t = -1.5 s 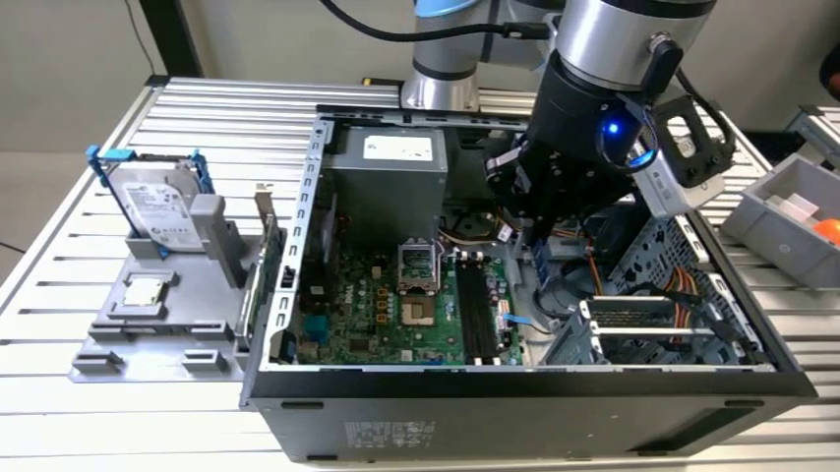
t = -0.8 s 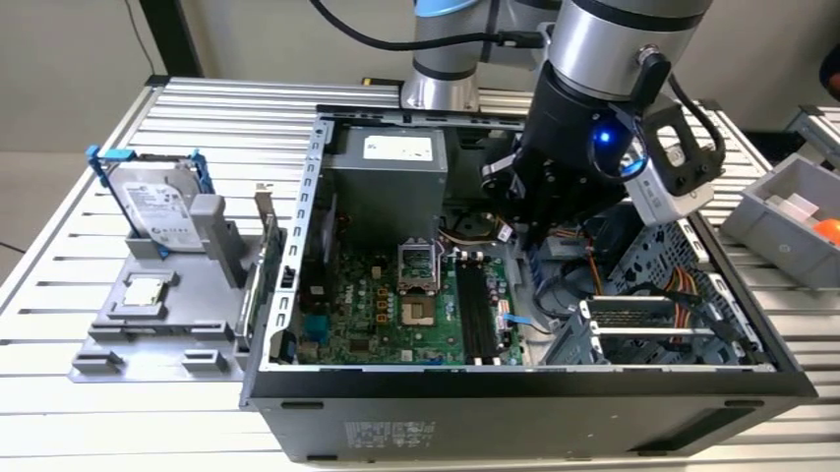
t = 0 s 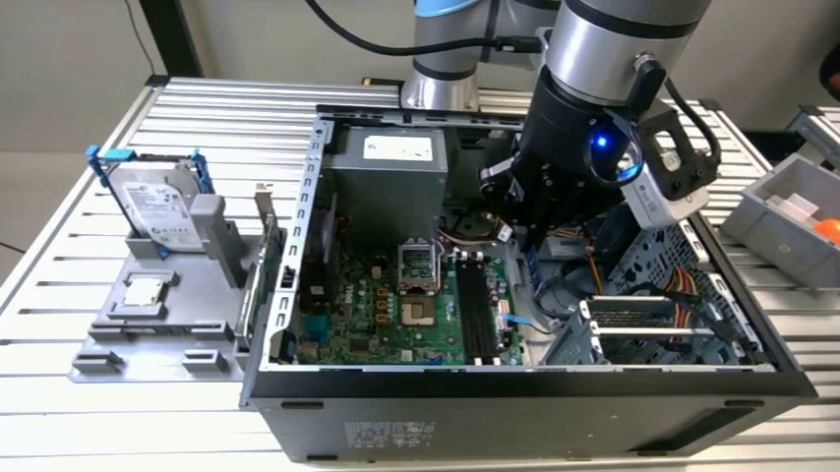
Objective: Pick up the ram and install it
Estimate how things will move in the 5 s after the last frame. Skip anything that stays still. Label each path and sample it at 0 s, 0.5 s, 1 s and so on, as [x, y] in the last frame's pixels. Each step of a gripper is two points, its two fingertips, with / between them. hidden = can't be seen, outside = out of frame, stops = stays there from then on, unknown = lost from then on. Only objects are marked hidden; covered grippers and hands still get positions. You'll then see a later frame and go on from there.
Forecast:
blue RAM stick: [532, 264] [532, 264] [532, 264] [532, 264] [530, 266] [529, 269] [527, 271] [525, 275] [523, 278] stops
gripper: [527, 246]/[527, 246] [527, 246]/[527, 246] [526, 246]/[526, 246] [526, 246]/[526, 246] [526, 246]/[526, 246] [525, 250]/[525, 250] [523, 254]/[523, 254] [522, 257]/[522, 257] [520, 262]/[520, 262] stops

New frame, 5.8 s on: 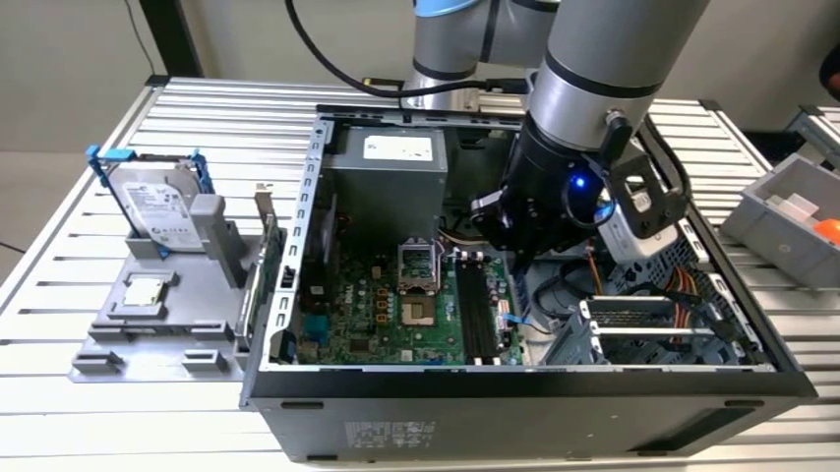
blue RAM stick: [520, 283] [517, 286] [516, 288] [514, 290] [513, 292] [513, 292] [512, 293] stops
gripper: [516, 268]/[516, 268] [514, 271]/[514, 271] [513, 275]/[513, 275] [511, 279]/[511, 279] [510, 282]/[510, 282] [510, 282]/[510, 282] [509, 283]/[509, 283] stops

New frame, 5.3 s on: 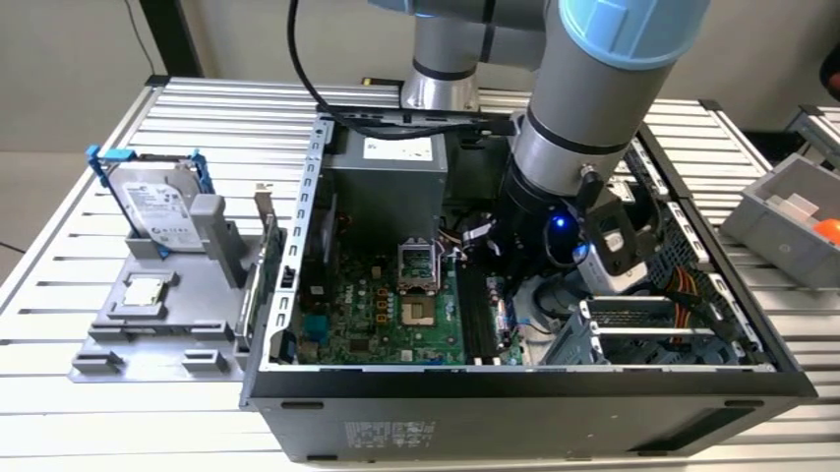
blue RAM stick: [508, 299] [506, 301] [503, 304] [502, 305] [500, 306] stops
gripper: [506, 290]/[506, 290] [502, 294]/[502, 294] [499, 297]/[499, 297] [498, 298]/[498, 298] [497, 301]/[497, 301] stops

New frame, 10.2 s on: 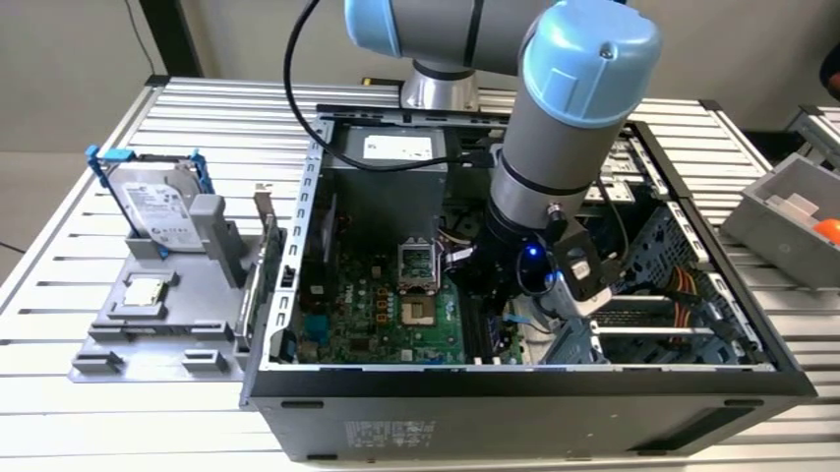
gripper: [528, 301]/[456, 300] [532, 292]/[458, 291] [536, 283]/[460, 283] [495, 288]/[495, 288] [495, 286]/[495, 286] [495, 285]/[495, 285] stops

